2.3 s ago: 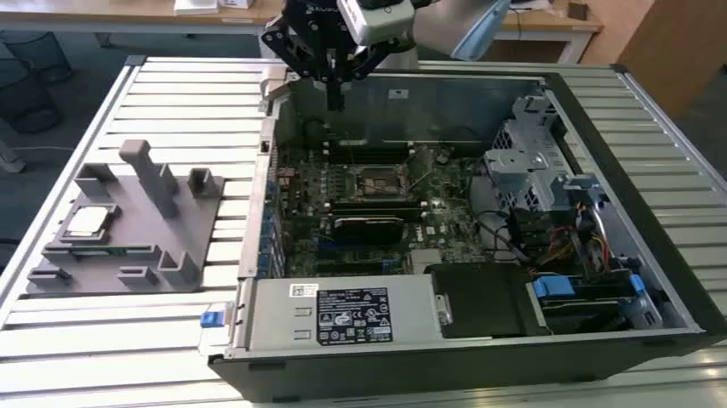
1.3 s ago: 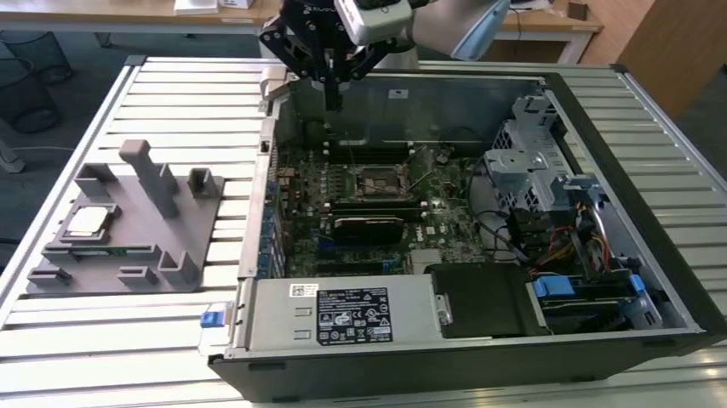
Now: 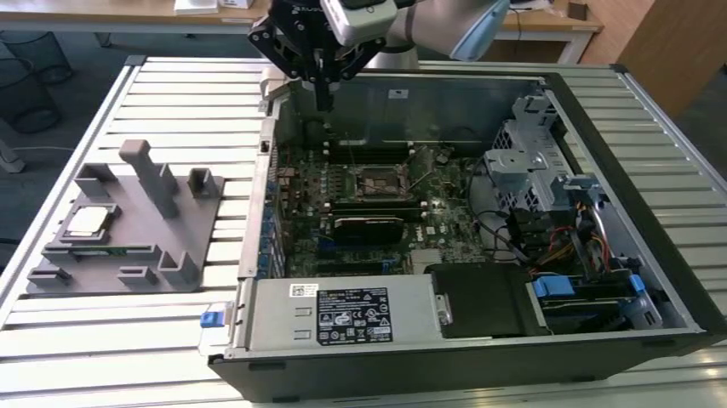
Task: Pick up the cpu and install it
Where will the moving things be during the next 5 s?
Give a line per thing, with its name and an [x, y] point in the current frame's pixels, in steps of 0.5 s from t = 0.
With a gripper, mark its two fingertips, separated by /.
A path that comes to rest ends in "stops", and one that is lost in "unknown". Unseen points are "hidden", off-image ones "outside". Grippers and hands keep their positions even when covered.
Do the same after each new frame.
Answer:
gripper: [325, 125]/[325, 125] [321, 125]/[321, 125] [317, 125]/[317, 125] [315, 126]/[314, 126] [312, 126]/[311, 126] [309, 126]/[309, 126] [306, 127]/[306, 127] [303, 127]/[303, 127] [300, 127]/[300, 127] [297, 128]/[297, 128] [294, 128]/[293, 128]

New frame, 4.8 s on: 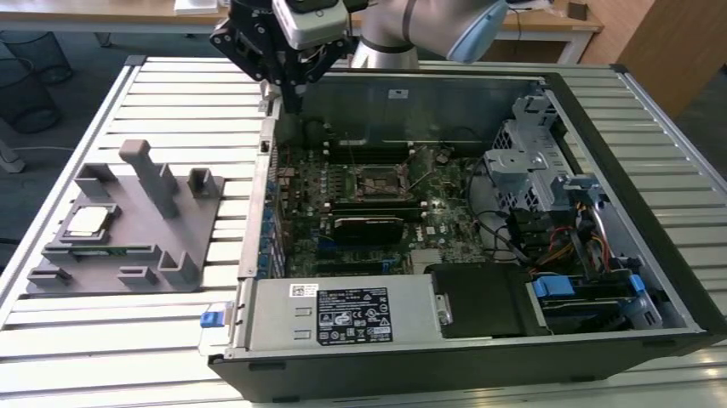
gripper: [295, 128]/[295, 128] [292, 128]/[291, 128] [289, 129]/[288, 129] [285, 129]/[285, 129] [282, 130]/[282, 130] [279, 130]/[279, 130] [276, 131]/[275, 131] [273, 131]/[272, 131] [269, 132]/[268, 132] [264, 132]/[264, 132] [260, 133]/[260, 133]

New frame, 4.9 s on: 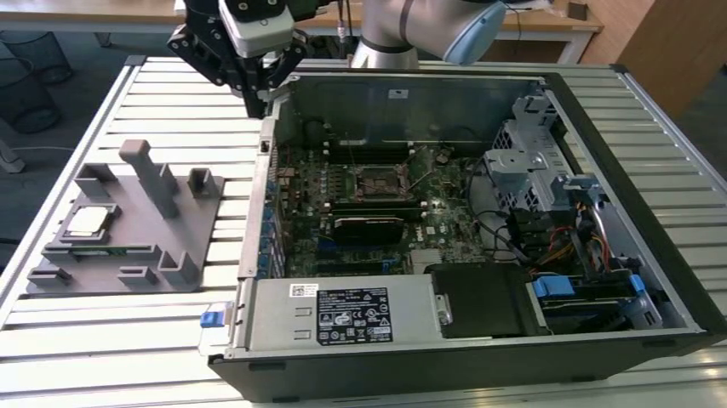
gripper: [261, 133]/[261, 133] [258, 133]/[257, 133] [255, 134]/[254, 134] [253, 135]/[252, 134] [251, 135]/[250, 135] [248, 135]/[248, 135] [246, 136]/[245, 136] [242, 136]/[242, 136] [239, 137]/[239, 137] [235, 138]/[235, 138] [232, 138]/[231, 138]

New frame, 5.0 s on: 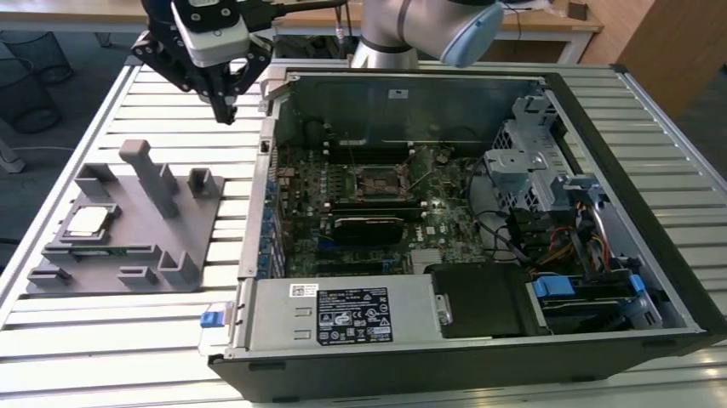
gripper: [232, 138]/[231, 138] [227, 139]/[226, 139] [222, 140]/[222, 140] [218, 140]/[218, 140] [214, 141]/[213, 141] [210, 142]/[209, 142] [206, 142]/[205, 142] [202, 143]/[201, 143] [197, 143]/[197, 143] [193, 144]/[192, 144] [189, 145]/[188, 145]

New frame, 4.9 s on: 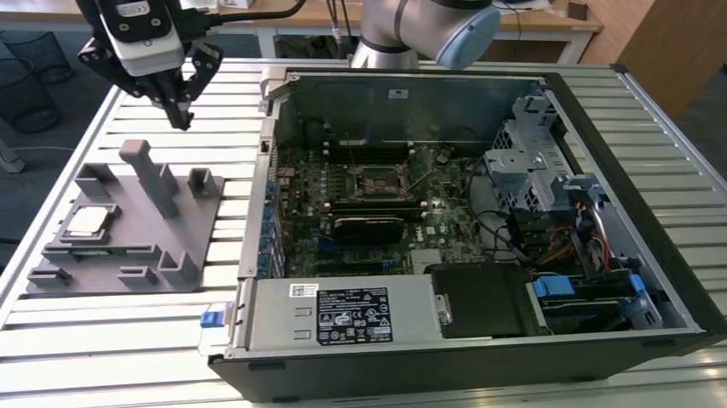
gripper: [190, 145]/[189, 145] [185, 145]/[185, 145] [181, 146]/[181, 146] [177, 147]/[177, 147] [173, 147]/[173, 147] [170, 148]/[169, 148] [165, 149]/[164, 149] [159, 149]/[159, 149] [152, 150]/[151, 150] [138, 152]/[138, 152] [124, 155]/[124, 155]

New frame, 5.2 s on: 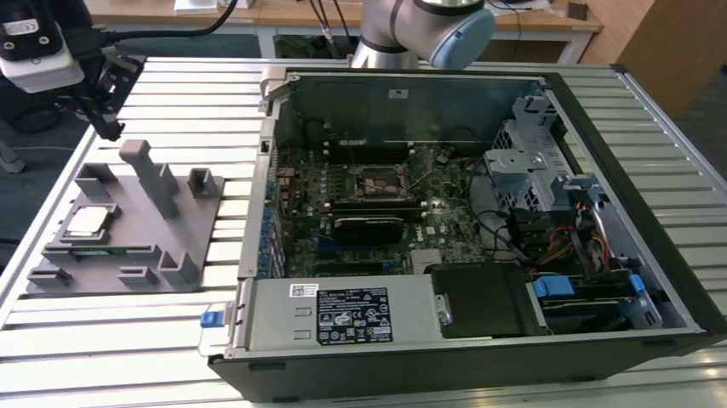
gripper: [123, 156]/[122, 156] [117, 158]/[116, 158] [105, 162]/[104, 162] [97, 167]/[97, 167] [87, 171]/[86, 171] [68, 173]/[67, 173] [53, 175]/[53, 175] [41, 176]/[40, 176] [30, 176]/[29, 176] [22, 177]/[22, 177] [19, 178]/[18, 178]

